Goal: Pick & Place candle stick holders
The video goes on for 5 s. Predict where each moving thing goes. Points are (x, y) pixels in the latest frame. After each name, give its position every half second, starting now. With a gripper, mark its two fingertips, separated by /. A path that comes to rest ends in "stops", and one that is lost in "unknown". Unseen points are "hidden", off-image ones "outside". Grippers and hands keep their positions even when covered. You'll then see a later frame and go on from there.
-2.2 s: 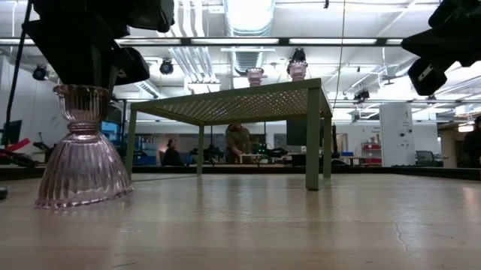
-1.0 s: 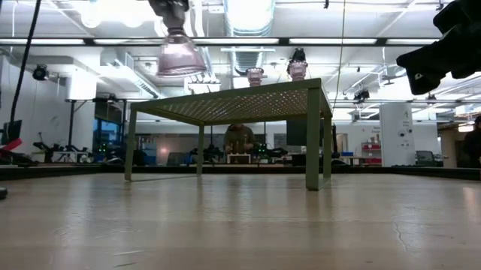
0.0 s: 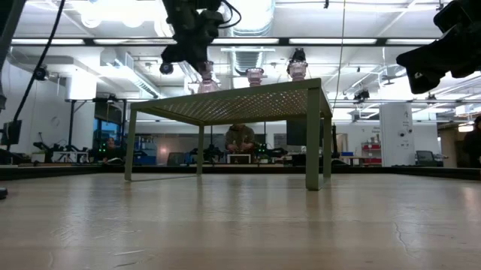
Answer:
pink ribbed glass candlestick holder: (208, 81) (213, 91) (215, 92) stops
robot's left gripper: (200, 69)/(202, 67) (205, 80)/(207, 79) (208, 81)/(211, 79) (210, 81)/(215, 77) (208, 81)/(215, 76) (207, 69)/(214, 62) (199, 35)/(204, 26) outside outside outside outside
robot's right gripper: (397, 61)/(397, 61) (397, 61)/(397, 61) (397, 65)/(397, 65) (397, 65)/(397, 65) (397, 65)/(397, 65) (397, 65)/(397, 65) (397, 64)/(397, 64) (397, 64)/(397, 64) (396, 51)/(396, 51) (398, 47)/(398, 47) (422, 47)/(422, 47)

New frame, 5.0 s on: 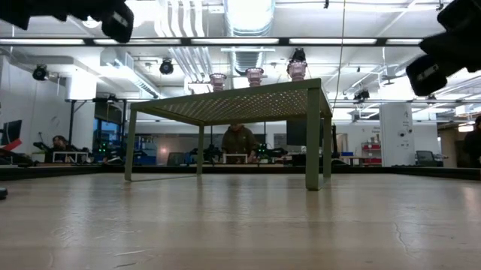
tall black candlestick holder: hidden hidden hidden hidden hidden hidden hidden hidden (453, 36) (378, 37) (303, 37)
robot's left gripper: outside outside (100, 2)/(99, 1) (101, 25)/(99, 24) (97, 5)/(96, 4) (97, 10)/(96, 9) (99, 20)/(97, 19) (99, 24)/(98, 23) stops
robot's right gripper: (422, 47)/(422, 47) (479, 38)/(479, 38) outside outside outside outside outside outside outside outside (277, 1)/(277, 2)

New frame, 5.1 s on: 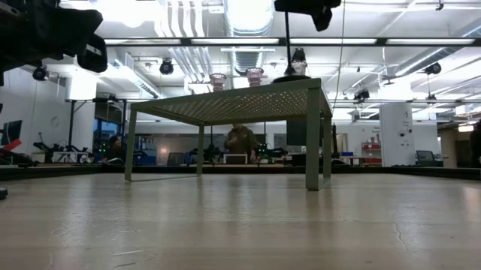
robot's right gripper: (276, 6)/(276, 7) (279, 14)/(279, 15) (278, 23)/(279, 23) (279, 27)/(279, 28) (280, 29)/(280, 34) (292, 24)/(293, 33) (312, 30)/(312, 40) (334, 24)/(329, 34) (356, 42)/(356, 42) (373, 56)/(373, 56) (389, 59)/(389, 59)

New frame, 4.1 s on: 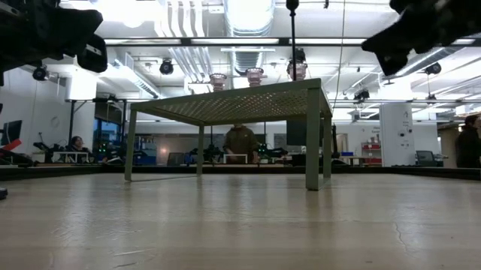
robot's right gripper: (362, 47)/(362, 47) (375, 60)/(375, 60) (402, 48)/(402, 48) (428, 22)/(423, 29) outside outside outside outside outside outside outside

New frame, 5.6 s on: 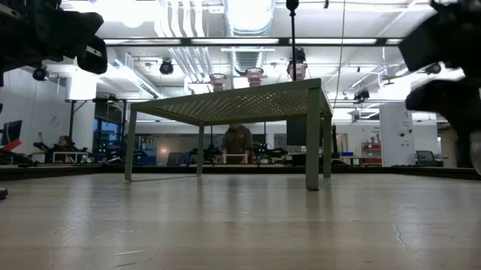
round pink patterned candle jar: (479, 152) (413, 82) (321, 49) (306, 63) (303, 66) (301, 66) stops
robot's right gripper: outside (407, 56)/(365, 79) (329, 49)/(309, 66) (311, 66)/(298, 79) (308, 66)/(295, 79) (309, 64)/(295, 79) (307, 66)/(294, 77) (300, 55)/(288, 68) (294, 47)/(282, 61) (294, 23)/(278, 43) (327, 3)/(301, 28)

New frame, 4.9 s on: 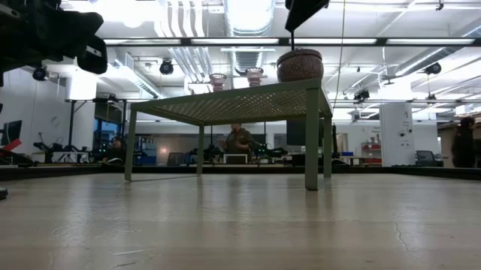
robot's right gripper: (315, 5)/(292, 30) (335, 30)/(320, 40) (324, 55)/(324, 55) (319, 64)/(319, 64) (317, 73)/(317, 73) (311, 72)/(311, 72) (329, 43)/(329, 43) outside outside (392, 32)/(392, 32) (395, 42)/(395, 42)

